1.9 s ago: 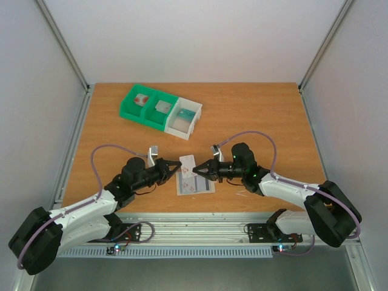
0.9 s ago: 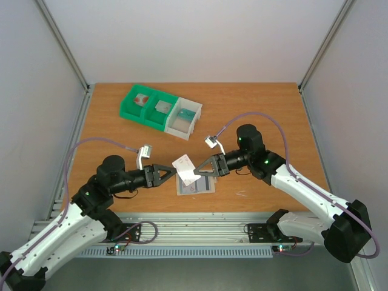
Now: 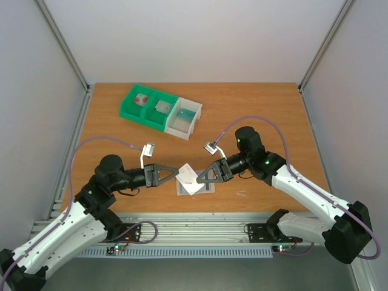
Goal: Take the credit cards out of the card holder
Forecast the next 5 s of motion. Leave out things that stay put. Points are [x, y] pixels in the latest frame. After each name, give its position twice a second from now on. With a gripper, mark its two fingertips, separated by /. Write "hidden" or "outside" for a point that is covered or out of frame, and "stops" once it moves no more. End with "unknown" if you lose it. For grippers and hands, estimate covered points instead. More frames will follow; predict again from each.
white floral credit card: [190, 179] [188, 176] [177, 159] [163, 138] [154, 118] [158, 106] [160, 104] [162, 103] stops
robot's left gripper: [178, 171]/[178, 171] [178, 169]/[178, 169] [169, 158]/[169, 158] [151, 132]/[151, 132] [145, 111]/[145, 111] [150, 102]/[150, 102] [153, 99]/[153, 99] [156, 96]/[156, 96] [158, 98]/[158, 98] stops
robot's right gripper: [198, 180]/[198, 180] [198, 178]/[199, 177] [202, 177]/[210, 173] [202, 173]/[212, 171] [199, 170]/[210, 169] [197, 165]/[208, 164] stops

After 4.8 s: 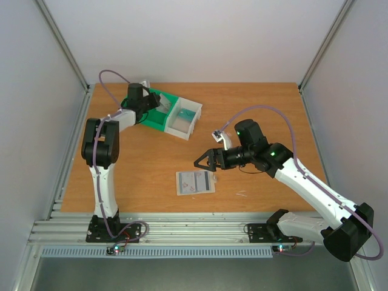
robot's left gripper: [158, 98]/[159, 97] [158, 99]/[159, 98] [156, 95]/[159, 94] [150, 98]/[161, 94] [151, 114]/[163, 110] [159, 140]/[169, 137] [157, 151]/[166, 149] [166, 165]/[173, 162] [182, 173]/[187, 171] [183, 175]/[187, 173] [178, 182]/[182, 181]
robot's right gripper: [195, 164]/[208, 163] [195, 164]/[208, 163] [195, 164]/[208, 163] [197, 164]/[213, 164] [200, 169]/[217, 170] [203, 172]/[215, 173] [203, 170]/[213, 170] [207, 174]/[215, 174] [205, 177]/[212, 177] [204, 180]/[212, 181] [203, 180]/[211, 181]

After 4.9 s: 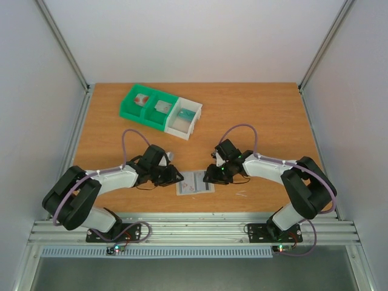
white floral credit card: [203, 181] [202, 181] [201, 180] [201, 179] [201, 179] [200, 178] [197, 179] [194, 179] stops
robot's left gripper: [179, 180]/[183, 179] [178, 182]/[182, 181] [178, 182]/[181, 180] [179, 180]/[182, 179] [180, 179]/[184, 178] [181, 179]/[184, 177] [182, 179]/[185, 178] [182, 179]/[185, 178] [178, 174]/[183, 172] [185, 175]/[185, 174] [186, 178]/[186, 178]
robot's right gripper: [204, 180]/[212, 182] [203, 180]/[210, 181] [201, 180]/[210, 181] [200, 179]/[209, 181] [200, 178]/[207, 180] [197, 177]/[204, 179] [193, 179]/[200, 181] [189, 178]/[198, 181] [193, 178]/[200, 180] [197, 177]/[201, 178] [198, 177]/[202, 178]

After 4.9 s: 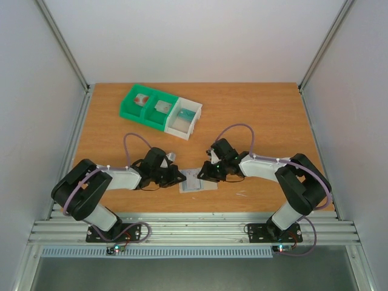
white floral credit card: [193, 179] [194, 179] [194, 178] [195, 177] [203, 174] [202, 169] [197, 160] [198, 163] [198, 174] [198, 183] [198, 186]
robot's left gripper: [186, 179]/[186, 178] [187, 178]/[187, 178] [186, 178]/[187, 178] [186, 178]/[186, 178] [184, 178]/[185, 178] [183, 169]/[189, 165] [188, 166]/[191, 161] [192, 164]/[192, 164] [191, 175]/[191, 175] [191, 183]/[191, 183] [190, 185]/[190, 185]
robot's right gripper: [198, 177]/[202, 178] [197, 178]/[201, 179] [198, 177]/[199, 177] [198, 175]/[199, 175] [207, 172]/[207, 172] [207, 168]/[207, 168] [202, 157]/[202, 157] [204, 164]/[206, 165] [209, 165]/[213, 164] [204, 168]/[208, 168] [198, 171]/[203, 170]

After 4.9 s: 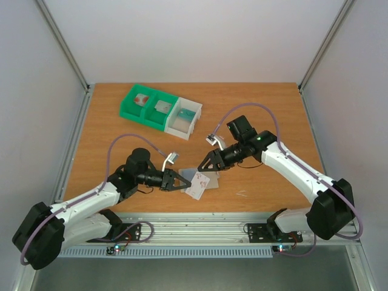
white floral credit card: [198, 186] [198, 187] [198, 185] [197, 174] [198, 159] [198, 146] [197, 146] [197, 147] [196, 148] [191, 144] [182, 139]
robot's left gripper: [191, 185]/[191, 185] [191, 185]/[191, 185] [190, 183]/[191, 183] [182, 170]/[188, 166] [174, 161]/[179, 155] [178, 158]/[180, 151] [183, 154]/[184, 149] [185, 151]/[185, 149] [185, 150]/[185, 150] [184, 151]/[184, 151] [172, 135]/[172, 135]
robot's right gripper: [199, 170]/[204, 169] [196, 174]/[199, 173] [197, 174]/[197, 174] [198, 165]/[198, 165] [204, 149]/[204, 149] [206, 137]/[206, 138] [206, 139]/[206, 139] [205, 140]/[205, 140] [205, 141]/[205, 141] [212, 148]/[216, 152] [215, 157]/[229, 157]

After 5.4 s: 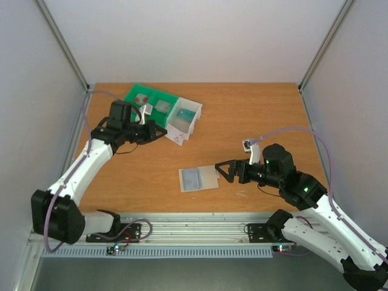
white floral credit card: [175, 135] [163, 113] [160, 107] [162, 104] [165, 102] [166, 102] [166, 101] [166, 101] [165, 102] stops
robot's left gripper: [166, 132]/[166, 132] [156, 111]/[156, 111] [154, 103]/[154, 103] [158, 101]/[158, 101] [160, 100]/[160, 100] [161, 100]/[161, 100] [160, 99]/[160, 99] [159, 98]/[160, 98] [158, 97]/[160, 96] [156, 96]/[162, 94] [151, 101]/[161, 95]
robot's right gripper: [216, 166]/[232, 164] [214, 167]/[231, 165] [209, 161]/[226, 159] [203, 155]/[222, 153] [198, 151]/[216, 150] [195, 148]/[214, 149] [195, 148]/[214, 150] [195, 148]/[214, 150] [196, 149]/[215, 151] [198, 149]/[217, 151] [206, 155]/[227, 153]

